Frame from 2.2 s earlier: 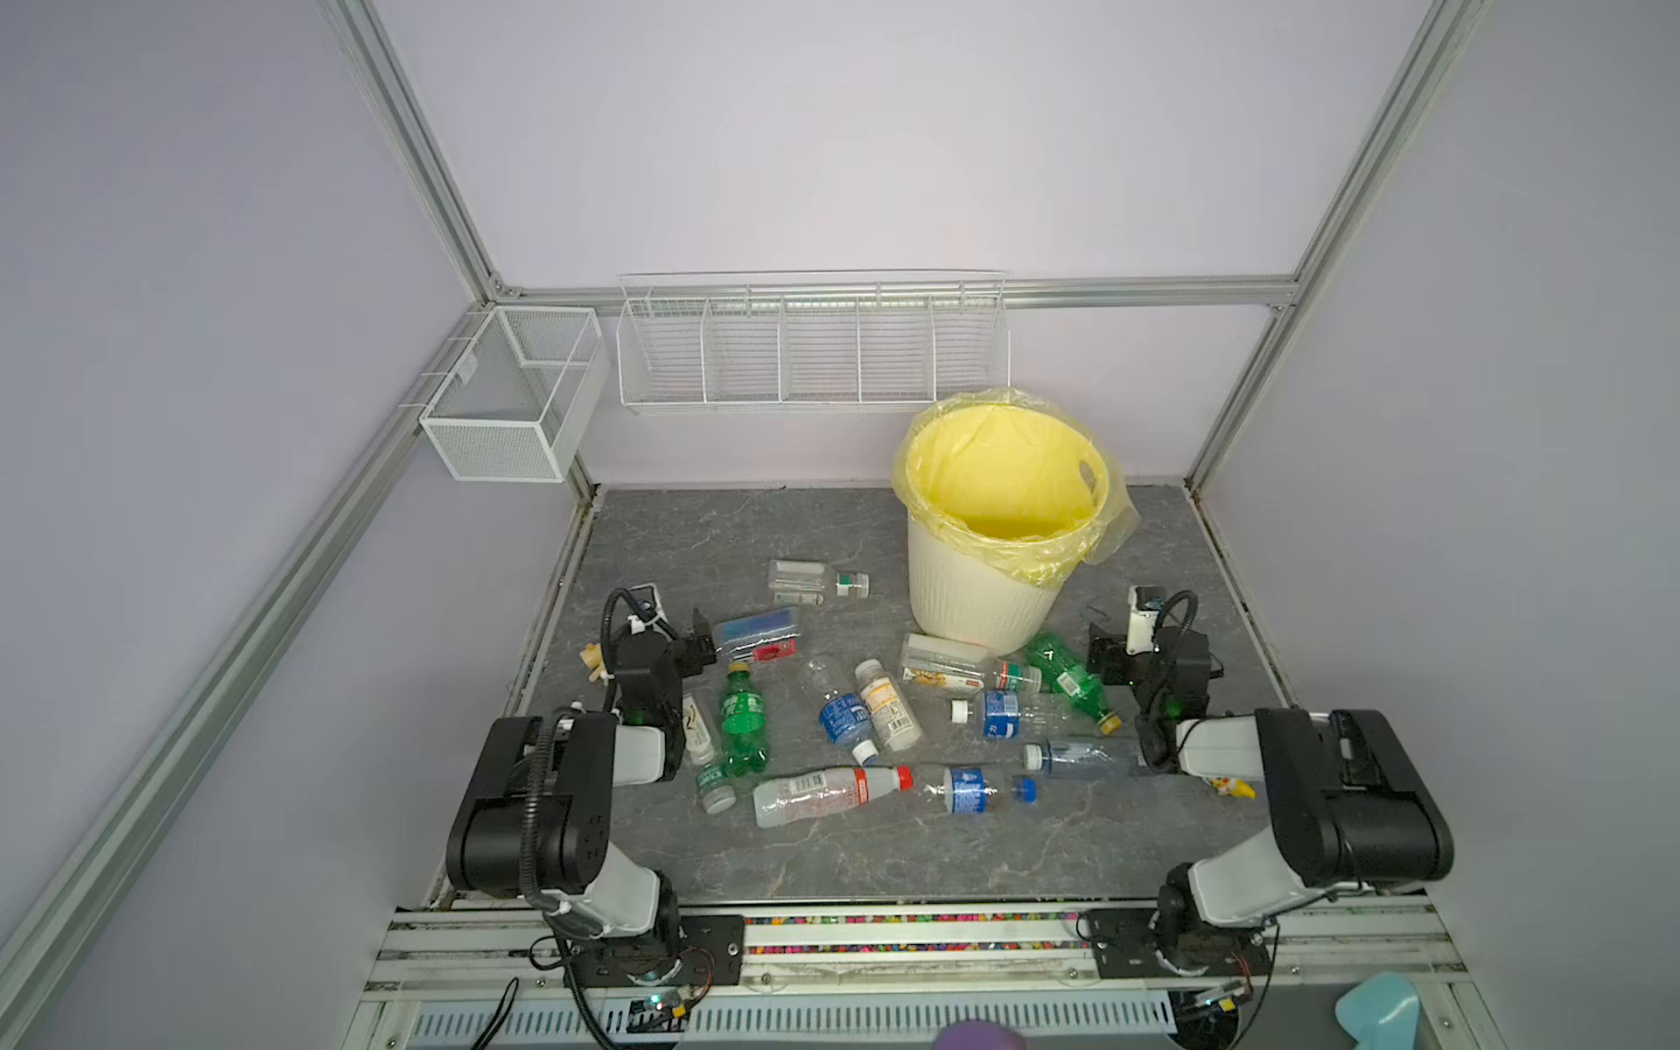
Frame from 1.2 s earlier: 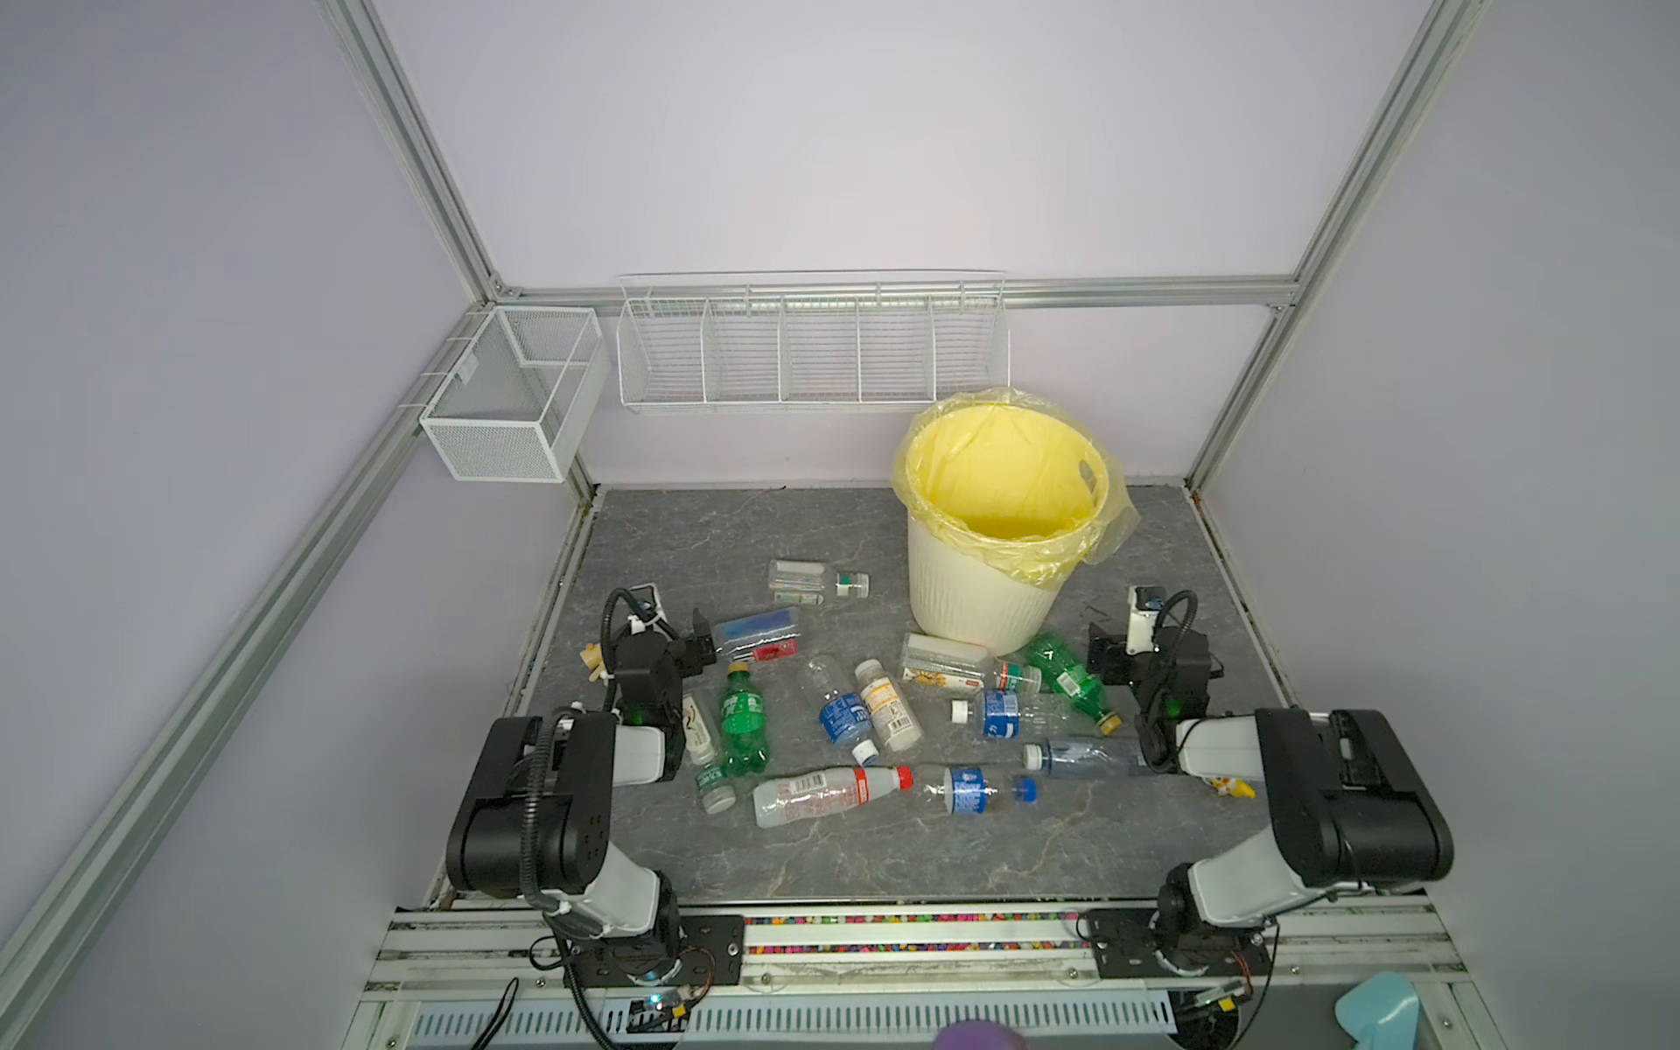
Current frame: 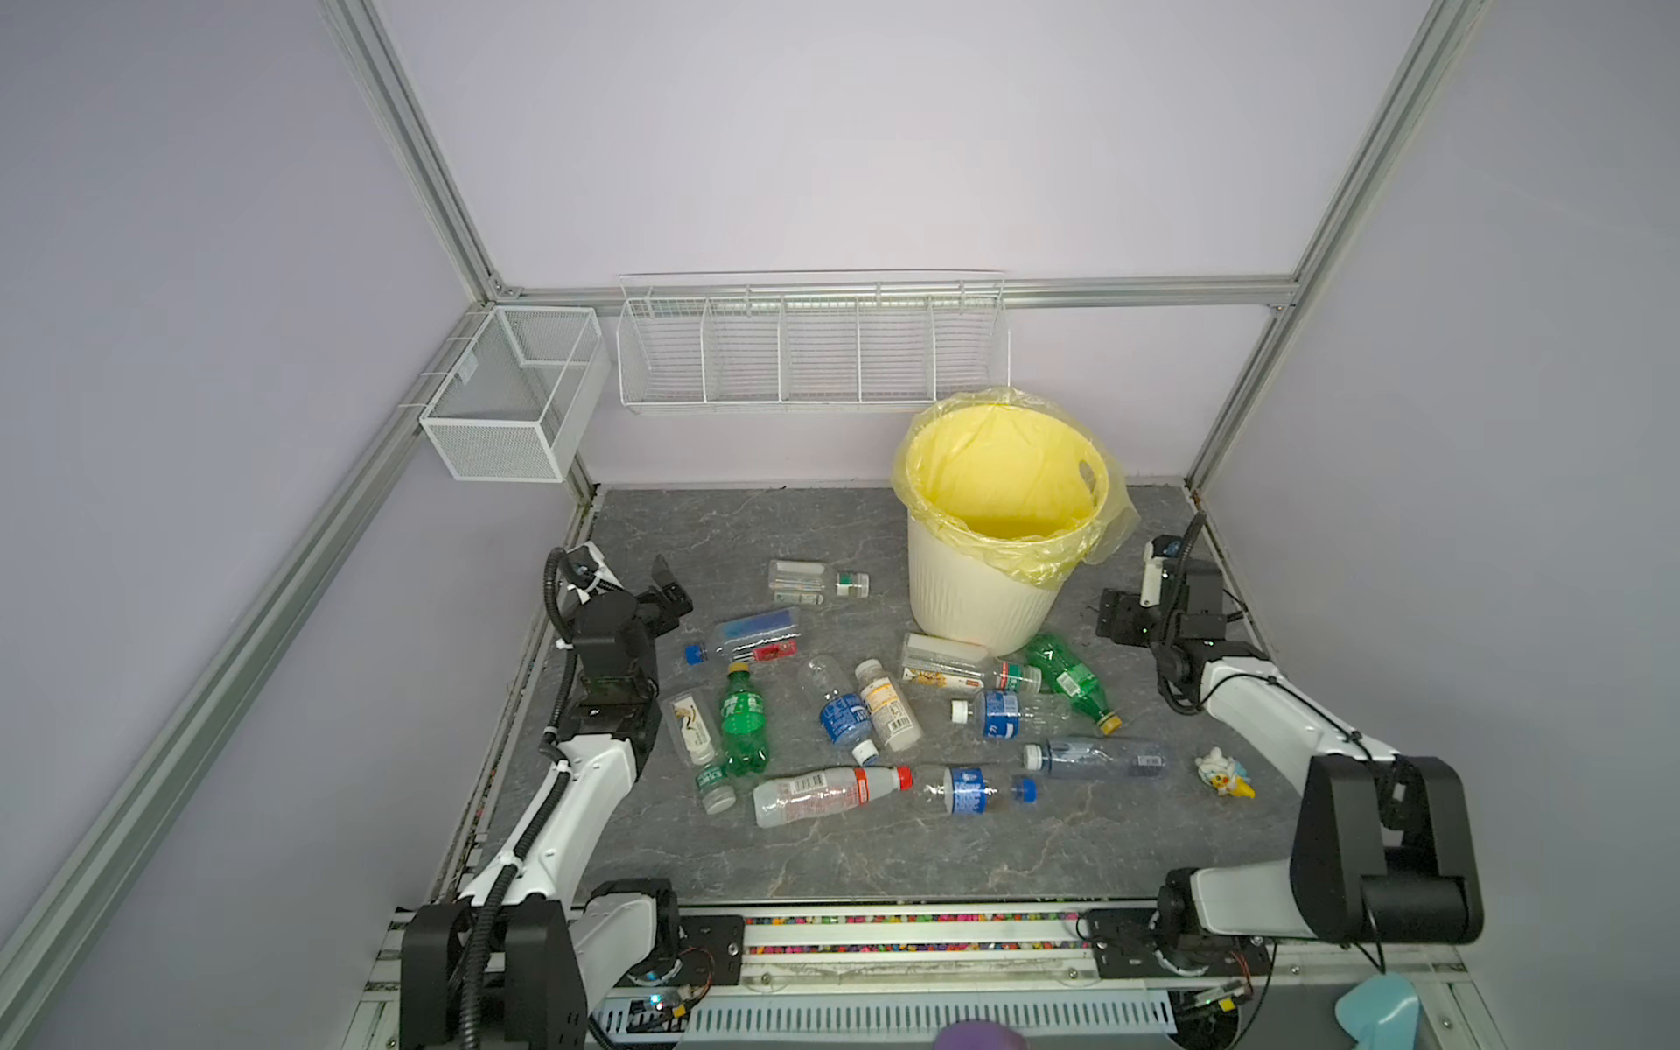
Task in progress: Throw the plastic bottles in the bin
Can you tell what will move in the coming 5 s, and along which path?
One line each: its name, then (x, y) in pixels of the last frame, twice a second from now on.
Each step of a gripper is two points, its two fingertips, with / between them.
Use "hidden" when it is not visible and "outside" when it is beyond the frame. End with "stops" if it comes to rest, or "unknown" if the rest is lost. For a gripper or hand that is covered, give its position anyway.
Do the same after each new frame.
robot's left gripper: (595, 592)/(661, 561) (689, 621)/(749, 596) (768, 669)/(832, 661) (753, 670)/(819, 661) (751, 678)/(818, 673) (743, 679)/(811, 672) stops
robot's right gripper: (1101, 600)/(1158, 607) (1103, 636)/(1159, 652) (1115, 684)/(1175, 713) (1130, 733)/(1184, 784) (1106, 726)/(1154, 783) (1093, 727)/(1141, 785) (1089, 733)/(1130, 782) (1098, 749)/(1126, 785) (1114, 743)/(1139, 777) (1115, 726)/(1144, 756) (1112, 708)/(1145, 732)

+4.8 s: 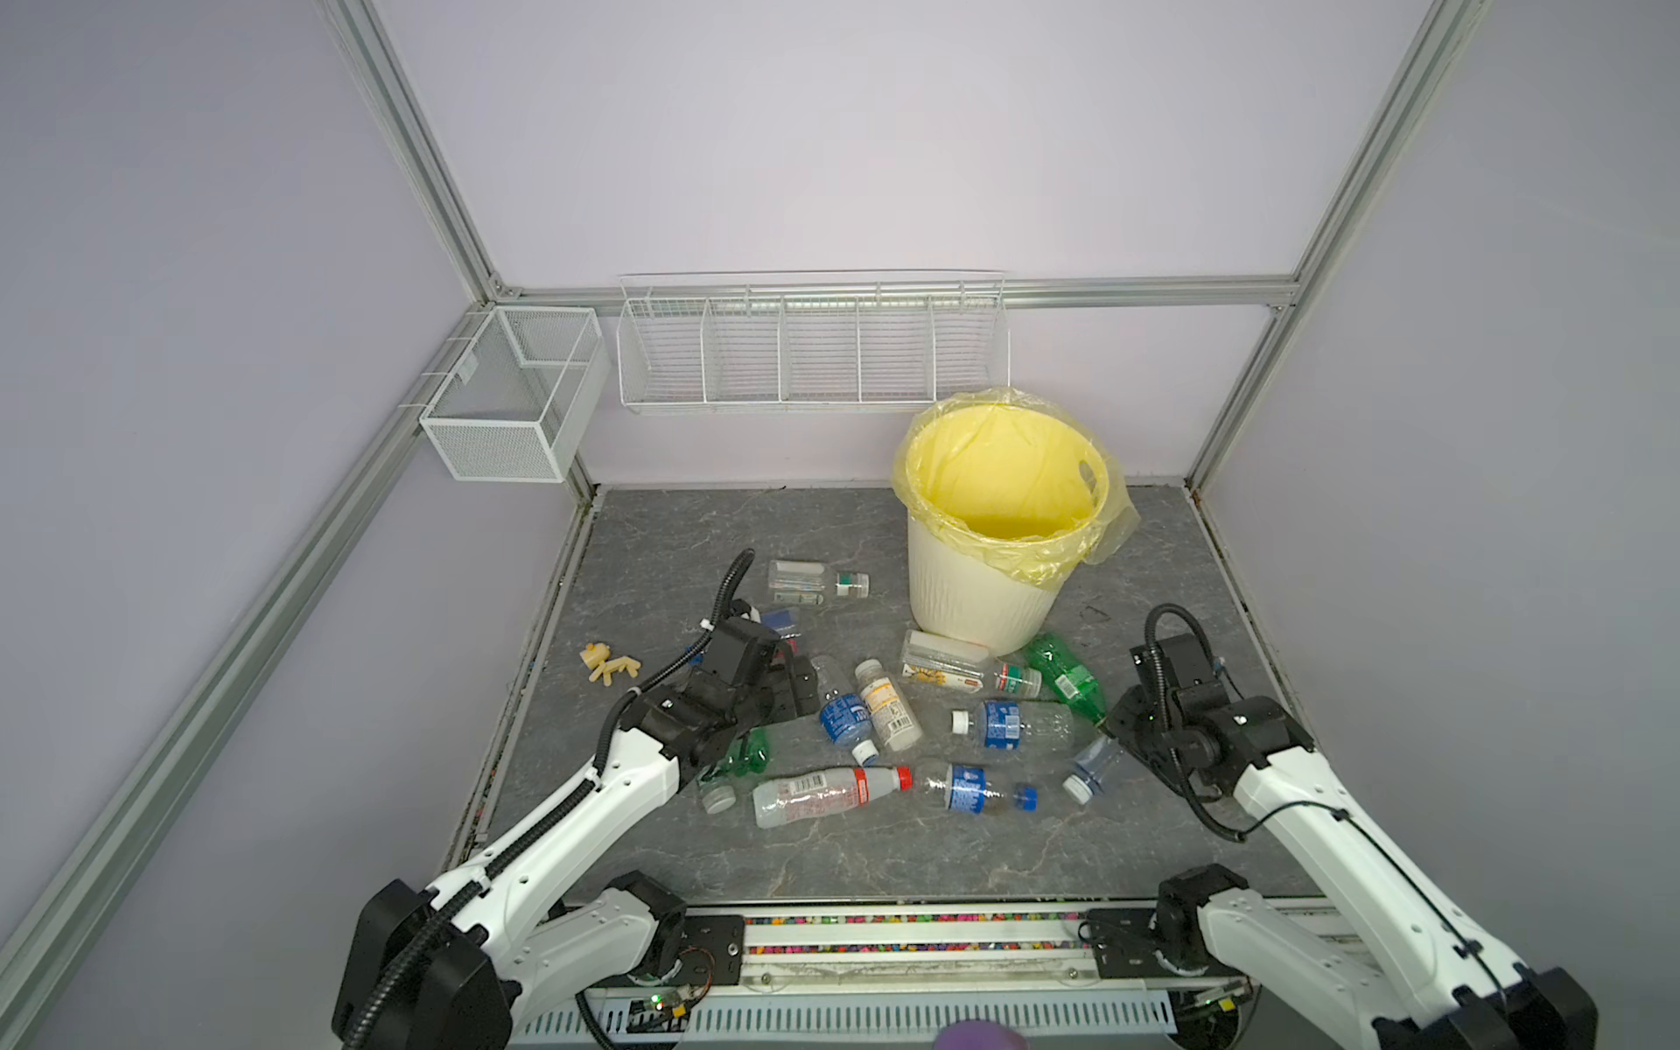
clear bottle with white cap: (1116, 743) (1123, 719) (1136, 670) (1146, 620) (1152, 622) (1047, 446) hidden hidden hidden hidden hidden
robot's left gripper: (748, 691)/(814, 677) (747, 686)/(813, 669) (741, 681)/(808, 663) (738, 675)/(805, 657) (738, 676)/(805, 658) (740, 676)/(807, 657) (736, 673)/(804, 655) (757, 688)/(823, 672) (771, 697)/(835, 682) (777, 709)/(839, 691) (789, 707)/(847, 684)
robot's right gripper: (1112, 718)/(1144, 745) (1113, 687)/(1147, 707) (1121, 647)/(1155, 662) (1127, 583)/(1160, 595) (1130, 598)/(1163, 609) (1043, 392)/(1091, 425) (1101, 445)/(1153, 469) (1058, 585)/(1111, 596) (1060, 640)/(1114, 650) (1062, 657)/(1117, 667) (1061, 672)/(1116, 684)

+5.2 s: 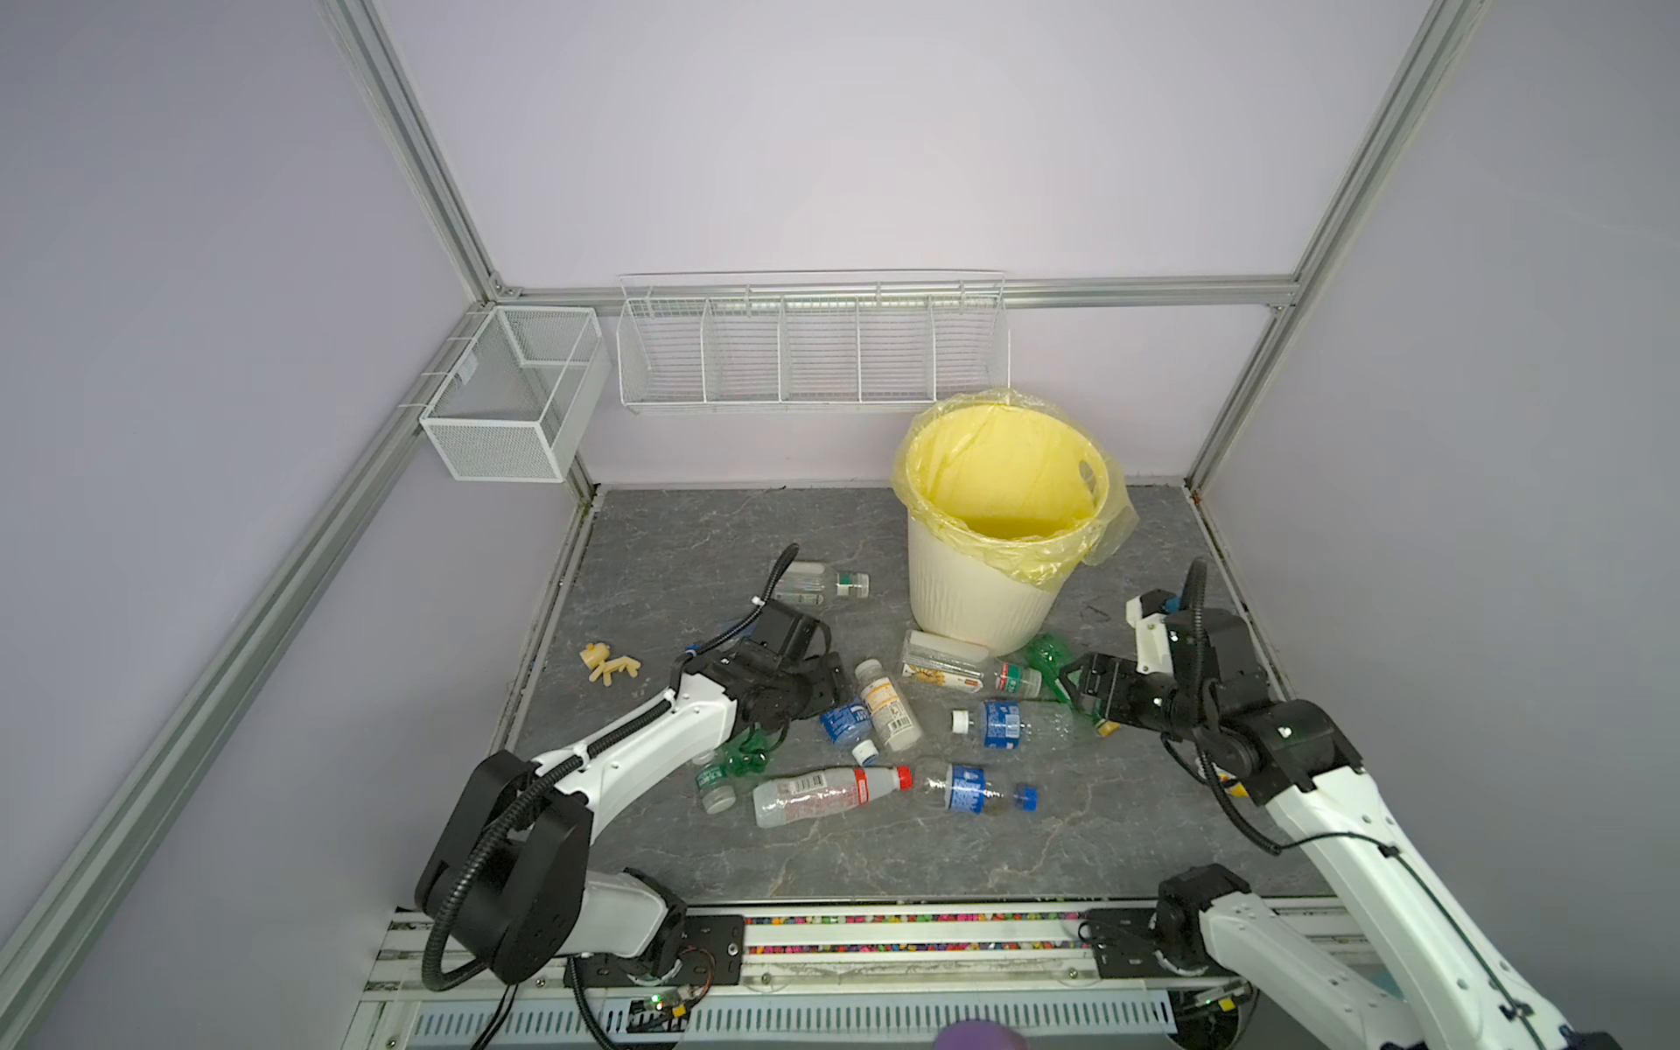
blue-label bottle with white cap: (837, 706) (837, 706) (840, 703) (841, 697) (837, 687) (830, 676) (830, 659) (834, 637) (839, 616) (901, 508) (974, 499)
robot's left gripper: (797, 707)/(850, 685) (807, 708)/(853, 688) (817, 705)/(855, 687) (822, 696)/(852, 682) (817, 677)/(848, 662) (809, 674)/(840, 660) (818, 647)/(848, 633) (839, 580)/(866, 567) (824, 598)/(848, 585) (857, 547)/(882, 532) (960, 392)/(1009, 351)
robot's right gripper: (1060, 674)/(1115, 686) (1062, 674)/(1116, 689) (1063, 674)/(1117, 689) (1069, 672)/(1123, 688) (1075, 673)/(1129, 691) (1077, 672)/(1132, 693) (1078, 673)/(1132, 696) (1083, 676)/(1138, 698) (1093, 674)/(1150, 695) stops

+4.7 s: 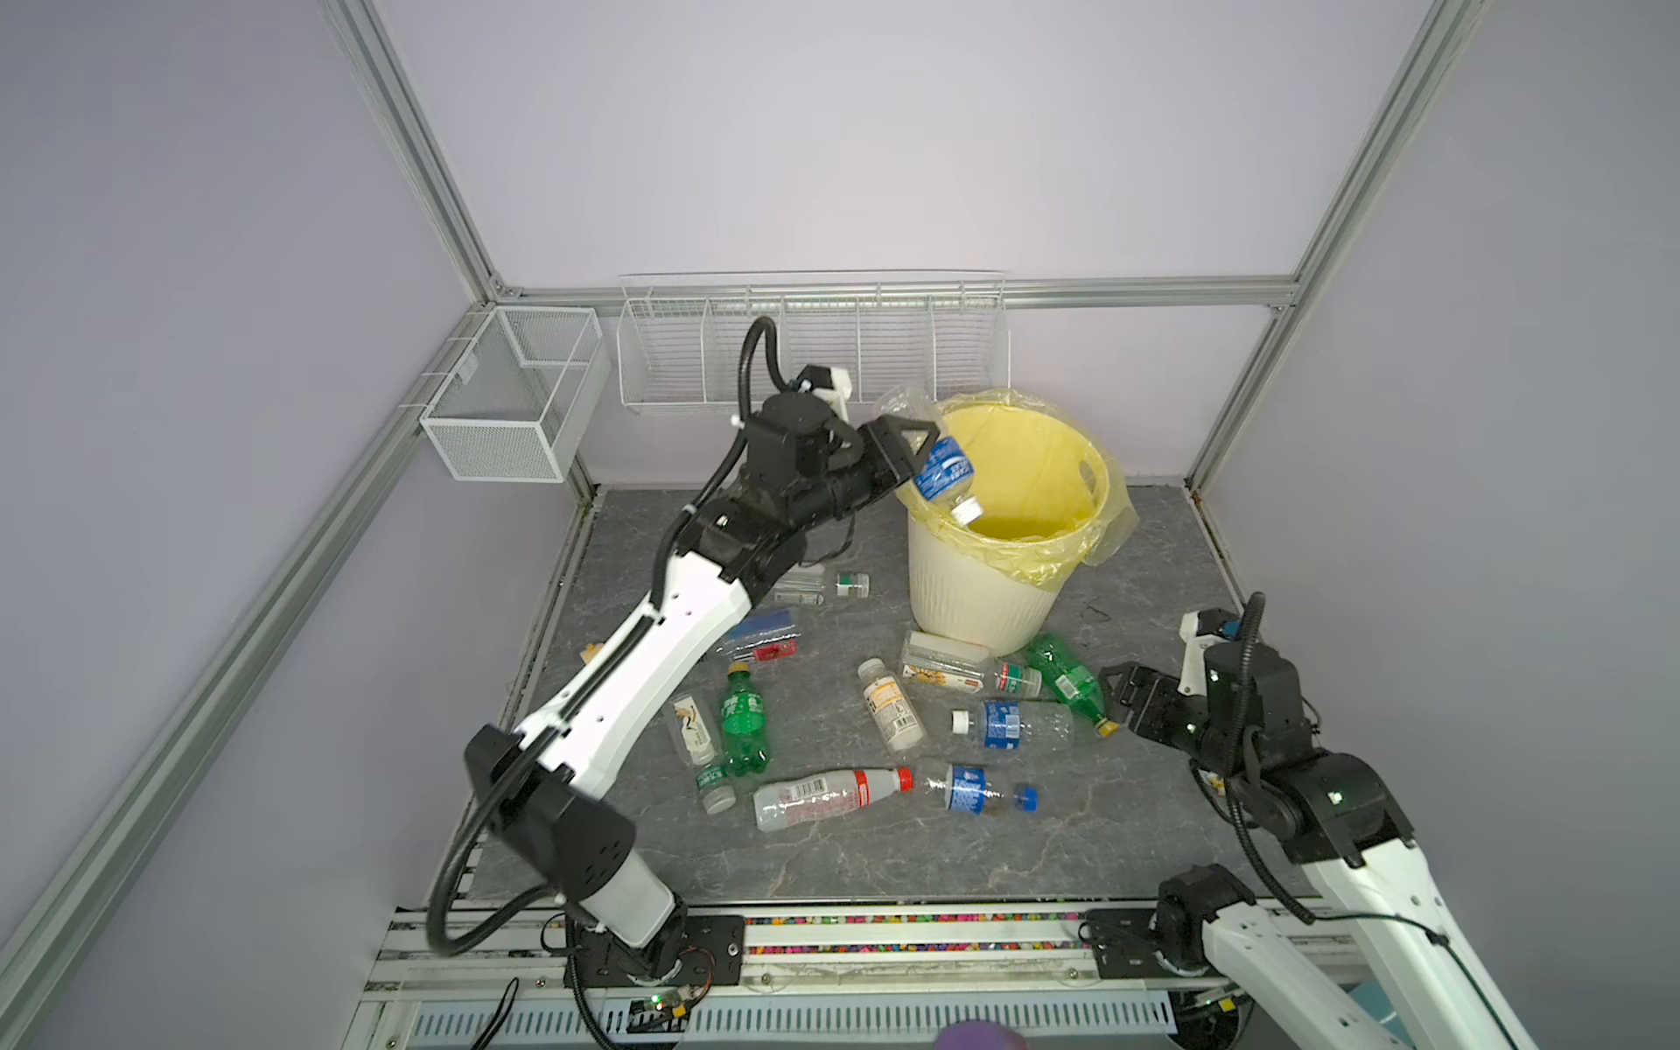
blue-label bottle with white cap: (932, 457) (1003, 528) hidden hidden hidden hidden hidden hidden hidden hidden hidden
robot's left gripper: (911, 452)/(937, 433) (933, 419)/(985, 378) (839, 460)/(890, 426) (793, 523)/(846, 495) (780, 561)/(837, 539) (754, 602)/(811, 578) (745, 629)/(806, 612) (720, 635)/(785, 620) (706, 636)/(773, 622) stops
robot's right gripper: (1101, 673)/(1159, 694) (1105, 676)/(1166, 696) (1105, 680)/(1167, 698) (1097, 687)/(1159, 705) (1090, 694)/(1154, 710) (1077, 686)/(1139, 697) (1061, 685)/(1121, 690) (1051, 687)/(1109, 687) (1050, 679)/(1109, 682) stops

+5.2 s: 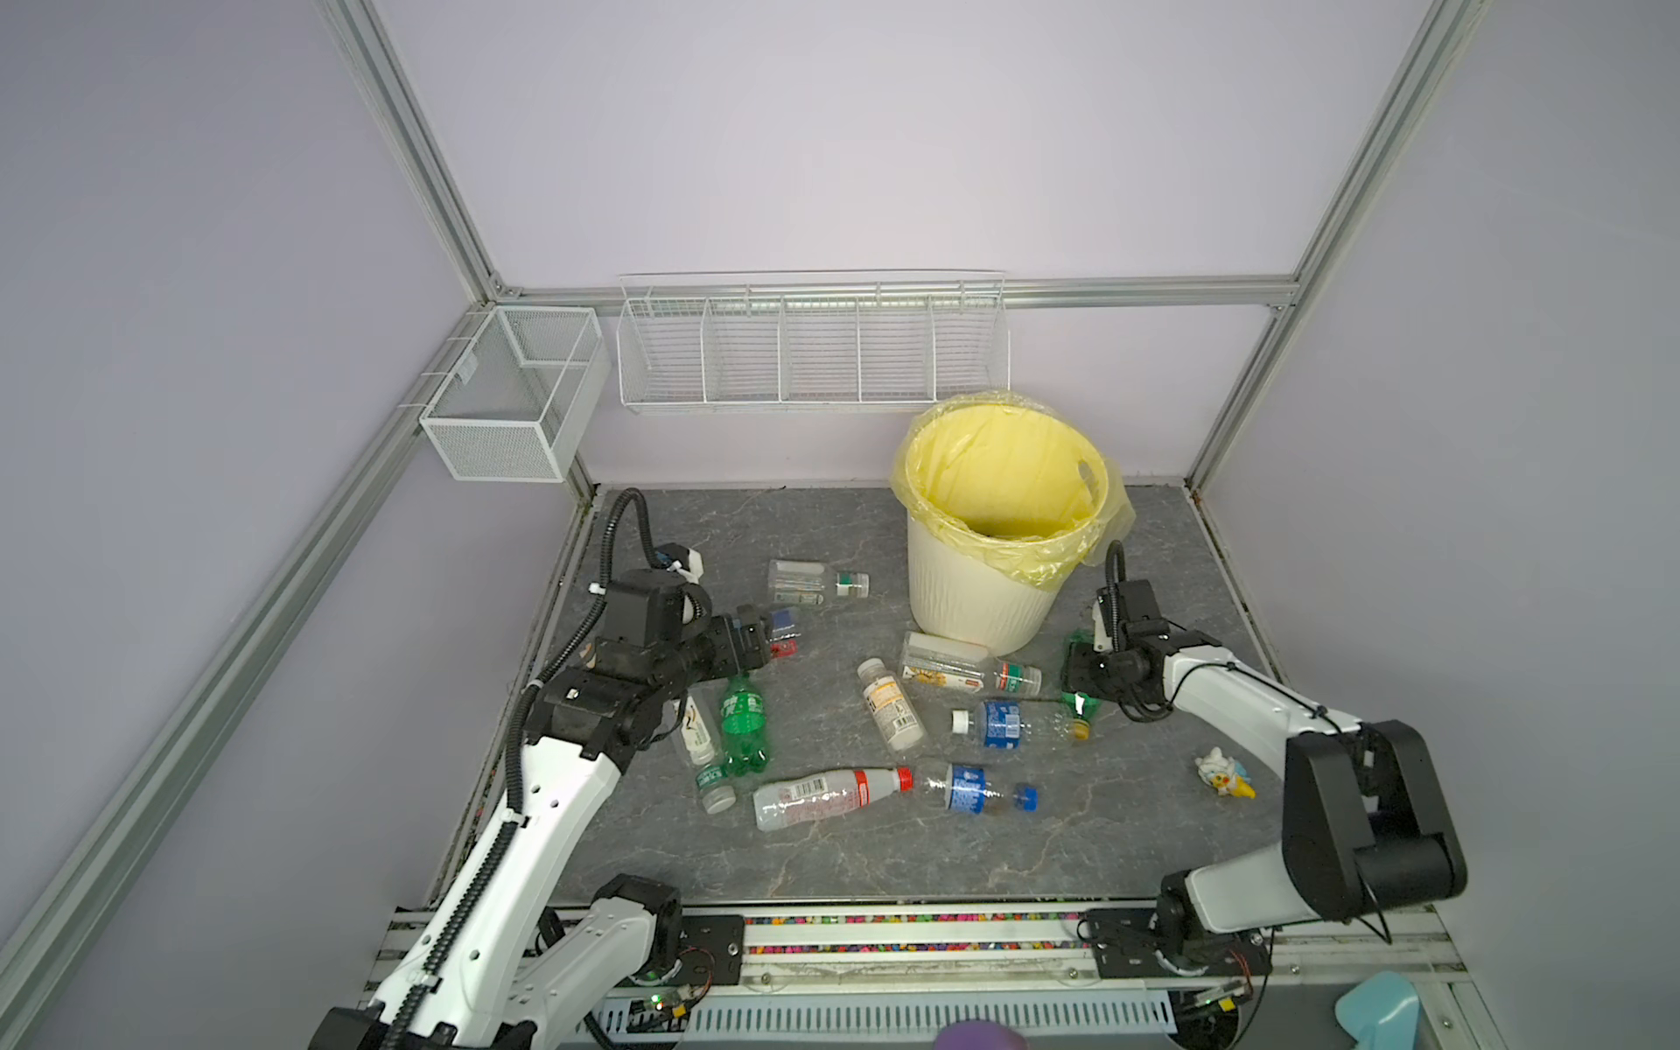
green bottle with yellow cap: (1082, 682) (1084, 682) (1095, 683) (1108, 685) (1126, 694) (1146, 670) (1154, 656) (1149, 649) (1056, 540) hidden hidden
robot's right gripper: (1062, 674)/(1101, 682) (1066, 675)/(1103, 683) (1078, 672)/(1116, 681) (1089, 676)/(1128, 685) (1108, 690)/(1148, 700) (1129, 655)/(1167, 666) (1136, 647)/(1174, 655) (1138, 656)/(1175, 663) (1075, 468)/(1116, 482) (1072, 467)/(1125, 480) (1085, 577)/(1141, 587)

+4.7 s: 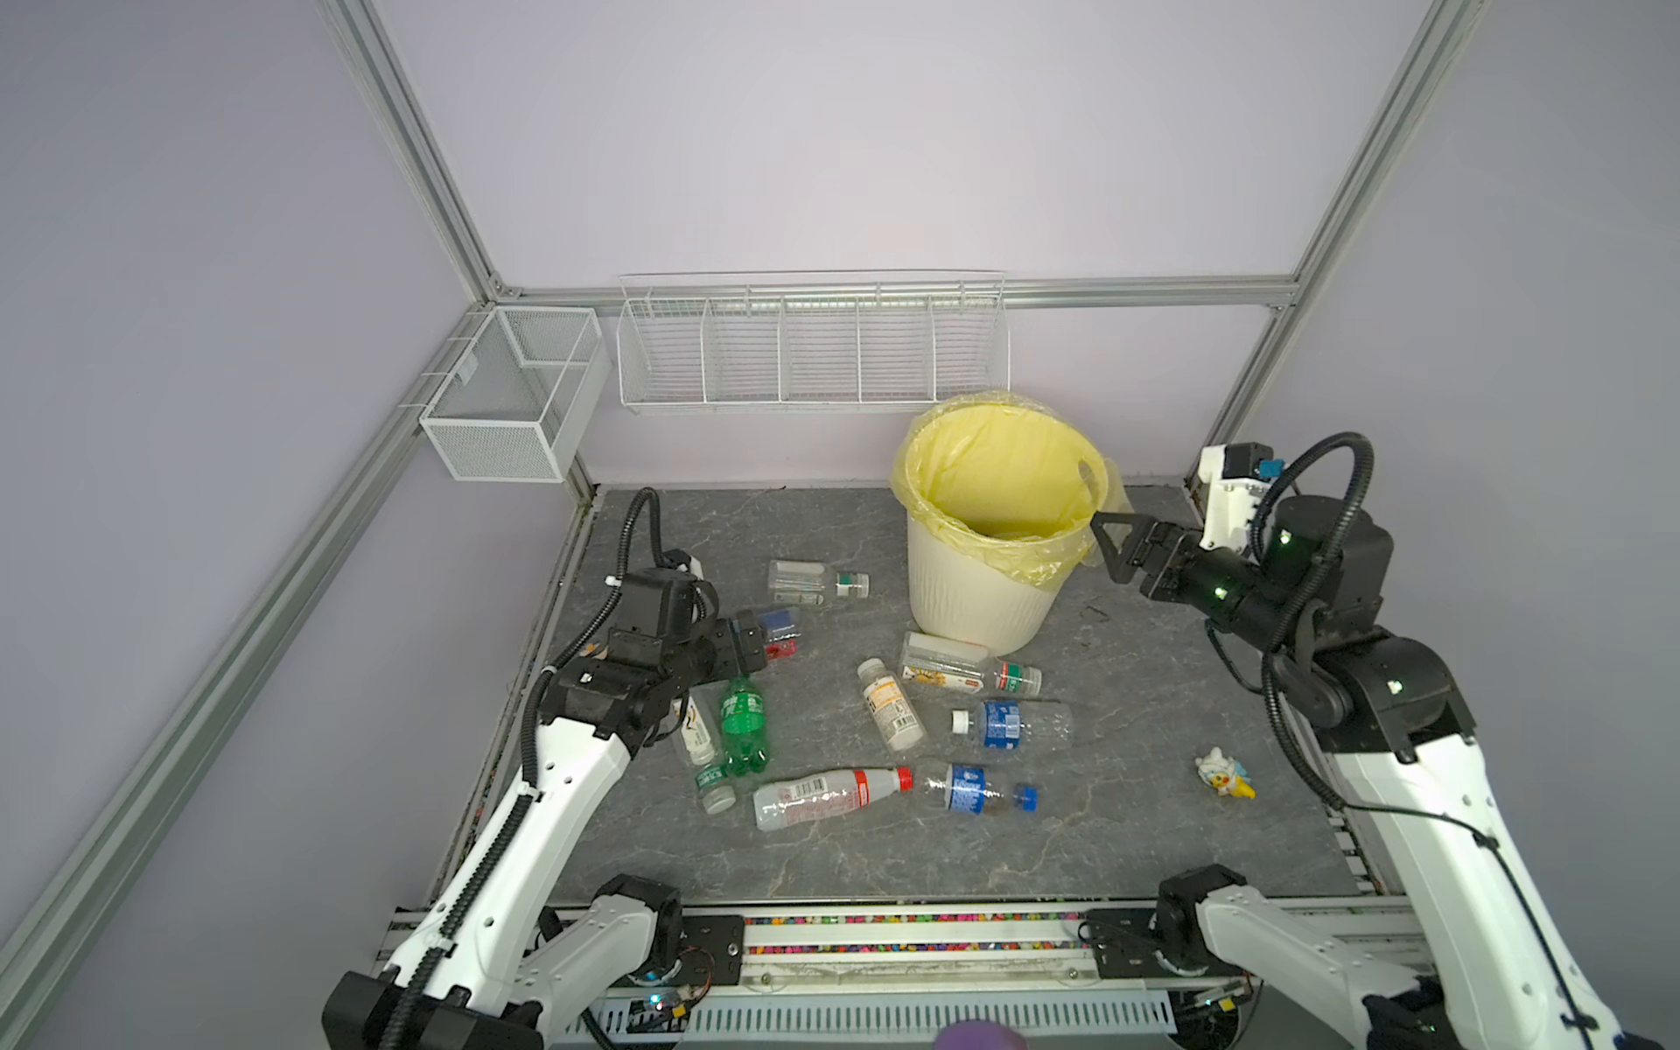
robot's left gripper: (693, 645)/(763, 630) (693, 645)/(763, 629) (693, 655)/(761, 630) (692, 700)/(752, 658) (755, 717)/(820, 687) (793, 721)/(858, 697) (822, 718)/(887, 701) (845, 714)/(907, 698) (858, 712)/(914, 699) (868, 708)/(915, 696) (879, 702)/(912, 693)
robot's right gripper: (1092, 519)/(1147, 529) (1090, 597)/(1147, 606) (1089, 630)/(1144, 638) (1098, 644)/(1153, 652) (1095, 656)/(1151, 665) (1103, 663)/(1160, 672) (1101, 670)/(1157, 680) (1091, 678)/(1145, 690) (1090, 679)/(1145, 690) (1093, 675)/(1149, 688) (1102, 676)/(1159, 690)

